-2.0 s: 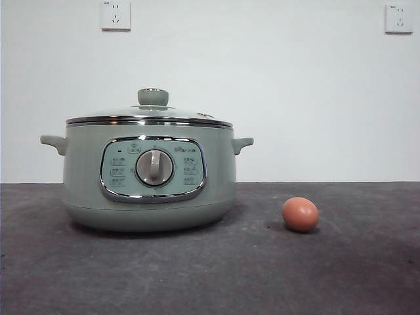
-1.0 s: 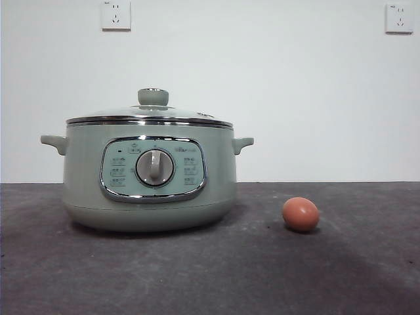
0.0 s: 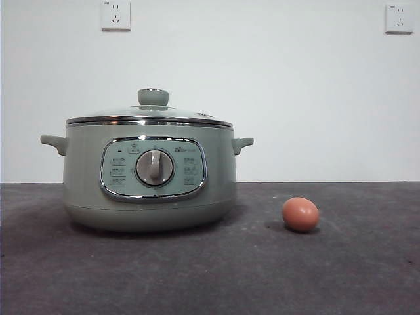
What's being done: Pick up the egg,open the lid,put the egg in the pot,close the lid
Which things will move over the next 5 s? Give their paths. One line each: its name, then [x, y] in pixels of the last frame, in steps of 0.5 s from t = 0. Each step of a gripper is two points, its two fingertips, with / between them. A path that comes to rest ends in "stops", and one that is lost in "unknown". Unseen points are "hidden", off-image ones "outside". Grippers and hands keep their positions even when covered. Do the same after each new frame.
glass pot lid with green knob: [150, 113] [150, 113] [150, 113] [150, 113] [150, 113] [150, 113] [150, 113] [135, 60] hidden hidden hidden
left gripper: outside outside outside [120, 47]/[162, 26] [139, 100]/[179, 89] [138, 106]/[171, 104] [140, 104]/[169, 103] [122, 43]/[154, 41] outside outside outside
right gripper: outside outside outside outside outside outside outside outside [298, 116]/[355, 136] [275, 186]/[332, 192] [278, 216]/[325, 216]

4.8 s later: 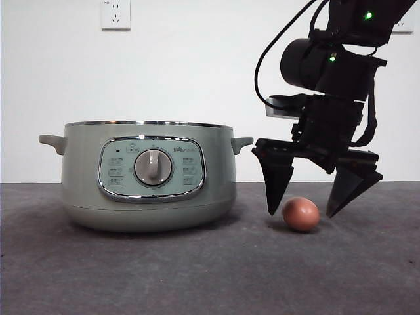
glass pot lid with green knob: hidden hidden hidden hidden hidden hidden hidden hidden hidden [130, 58] [144, 96]
brown egg: [301, 214] [305, 214] [289, 88] [201, 102] hidden hidden hidden hidden hidden hidden hidden
left gripper: outside outside outside outside outside outside outside outside outside [118, 36]/[154, 38] [136, 81]/[166, 81]
right gripper: [272, 215]/[328, 217] [285, 218]/[320, 216] [272, 89]/[306, 89] [185, 102]/[215, 104] [143, 139]/[171, 142] [135, 161]/[173, 165] [142, 103]/[184, 111] [154, 30]/[194, 43] outside outside outside

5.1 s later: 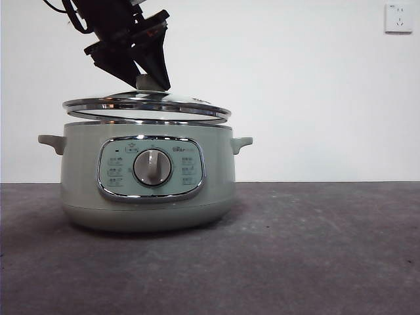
glass pot lid with green knob: [147, 104] [144, 106] [143, 110] [148, 113] stops
left gripper: [140, 90]/[168, 90] [137, 91]/[165, 91] [136, 98]/[164, 98] [140, 104]/[168, 104] [140, 104]/[169, 104] outside outside outside outside outside outside

